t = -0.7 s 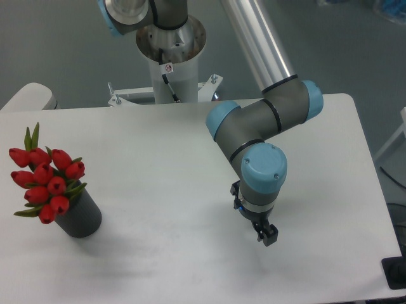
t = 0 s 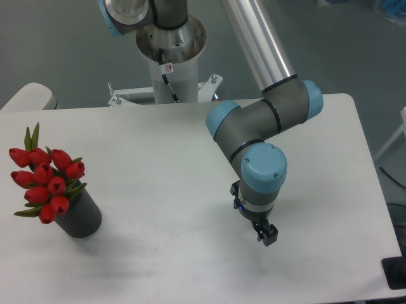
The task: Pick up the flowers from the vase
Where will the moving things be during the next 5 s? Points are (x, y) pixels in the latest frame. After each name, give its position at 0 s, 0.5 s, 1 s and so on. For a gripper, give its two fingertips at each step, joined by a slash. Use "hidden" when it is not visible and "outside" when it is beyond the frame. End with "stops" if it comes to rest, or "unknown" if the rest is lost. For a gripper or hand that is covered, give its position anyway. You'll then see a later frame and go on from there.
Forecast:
red tulip bouquet: (53, 189) (53, 189) (53, 189) (53, 189) (53, 189) (53, 189) (51, 183) (42, 179) (38, 177) (39, 173) (43, 171)
dark grey cylindrical vase: (72, 206) (72, 206) (72, 206) (72, 206) (72, 206) (72, 206) (70, 206) (67, 202) (64, 196) stops
gripper: (260, 237)/(241, 207) (251, 233)/(231, 203) (209, 221)/(190, 191) (150, 213)/(132, 180) (101, 209)/(83, 173) (76, 204)/(61, 166) (55, 199)/(43, 160) (40, 186)/(37, 175) (37, 183)/(34, 175) (28, 176)/(25, 168) (33, 177)/(29, 167)

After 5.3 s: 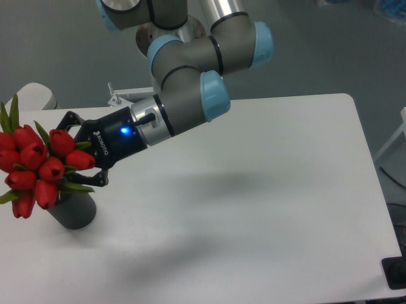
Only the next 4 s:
red tulip bouquet: (48, 172) (71, 173) (127, 193) (185, 213) (207, 224) (217, 222) (227, 222) (239, 228) (246, 231)
gripper: (39, 177)/(34, 168) (59, 180)/(53, 169) (106, 205)/(100, 195) (181, 226)/(173, 219) (215, 228)/(208, 223) (224, 221)/(217, 217) (235, 219)/(230, 215) (250, 228)/(246, 224) (253, 232)/(249, 227)

